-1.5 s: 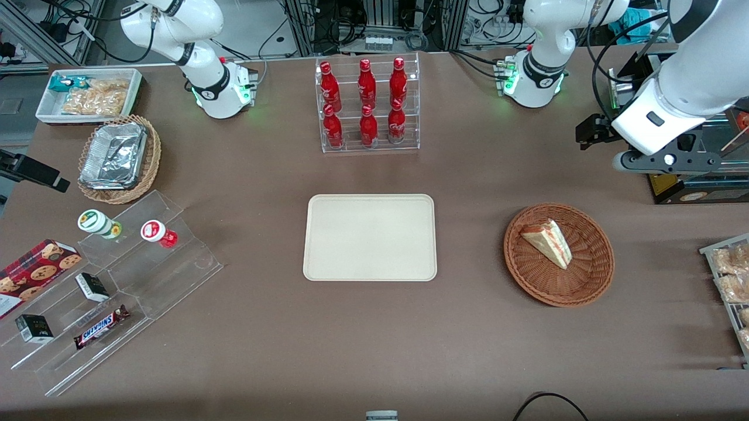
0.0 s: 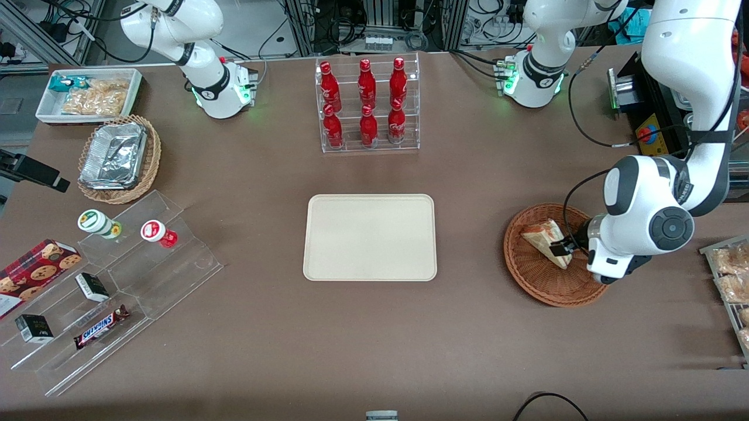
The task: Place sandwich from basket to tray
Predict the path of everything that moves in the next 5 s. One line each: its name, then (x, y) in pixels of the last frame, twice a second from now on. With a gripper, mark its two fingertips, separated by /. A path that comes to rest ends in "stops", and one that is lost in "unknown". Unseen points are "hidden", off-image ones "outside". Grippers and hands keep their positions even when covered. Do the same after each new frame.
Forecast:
triangular wrapped sandwich: (548, 242) (539, 239) (530, 235) (523, 233) hidden hidden hidden hidden (376, 232) stops
right robot gripper: (559, 248)/(585, 255) (545, 243)/(569, 250) (531, 239)/(552, 246) (508, 235)/(527, 242) (445, 237)/(464, 240) (382, 238)/(400, 239) (425, 233)/(448, 233) (498, 225)/(528, 225) (579, 206)/(614, 206) (652, 167)/(691, 167) (640, 165)/(680, 165)

